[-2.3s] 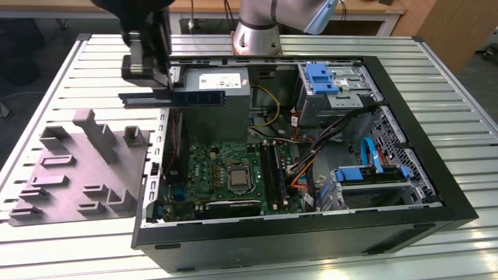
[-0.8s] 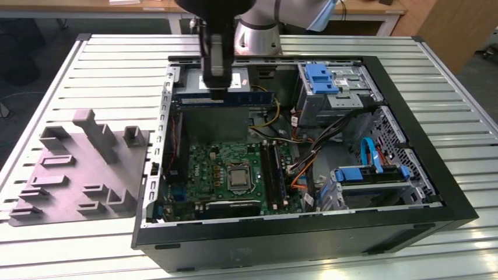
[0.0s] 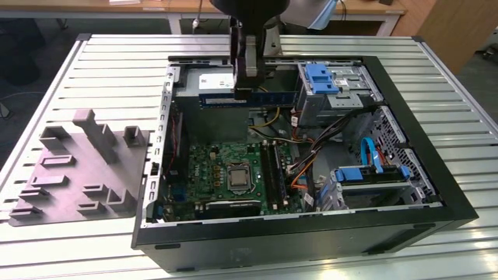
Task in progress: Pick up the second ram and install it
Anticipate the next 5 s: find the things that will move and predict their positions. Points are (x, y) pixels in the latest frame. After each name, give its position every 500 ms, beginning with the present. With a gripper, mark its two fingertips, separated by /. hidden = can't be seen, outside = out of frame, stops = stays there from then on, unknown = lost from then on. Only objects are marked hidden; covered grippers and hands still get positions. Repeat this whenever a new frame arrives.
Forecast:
blue RAM stick: (247, 100) (248, 101) (248, 104) (248, 108) (248, 113) (247, 117) (247, 121) (246, 125) (246, 128) stops
gripper: (242, 105)/(242, 106) (243, 105)/(243, 106) (243, 109)/(243, 109) (243, 113)/(243, 114) (243, 117)/(243, 118) (243, 121)/(243, 122) (243, 125)/(243, 126) (243, 129)/(243, 130) (243, 131)/(243, 132) stops

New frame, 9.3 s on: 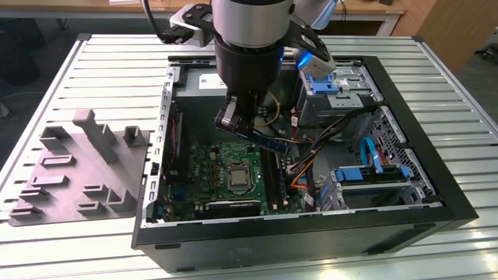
blue RAM stick: (251, 137) (252, 138) (252, 139) (253, 141) (253, 142) (254, 144) (254, 145) (254, 146) stops

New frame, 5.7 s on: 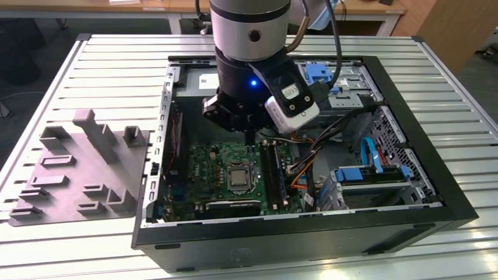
blue RAM stick: (251, 149) (254, 149) (260, 150) (266, 150) (271, 151) (272, 151) (272, 153) (271, 155) (271, 157) (275, 157) (278, 158)
gripper: (252, 146)/(251, 146) (254, 146)/(253, 146) (260, 146)/(259, 146) (265, 146)/(264, 146) (271, 146)/(270, 146) (271, 146)/(270, 146) (271, 149)/(270, 149) (271, 151)/(270, 152) (270, 154)/(269, 154) (272, 156)/(271, 156) (277, 157)/(276, 157)

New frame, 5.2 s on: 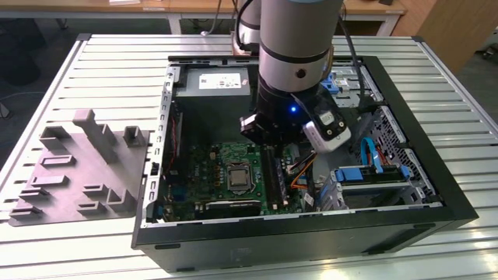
blue RAM stick: (279, 159) (279, 160) (279, 161) (278, 163) (277, 164) (275, 165) stops
gripper: (278, 158)/(277, 158) (279, 159)/(278, 159) (278, 160)/(277, 160) (277, 162)/(276, 162) (276, 162)/(275, 162) (276, 163)/(275, 163) (272, 164)/(272, 164) stops

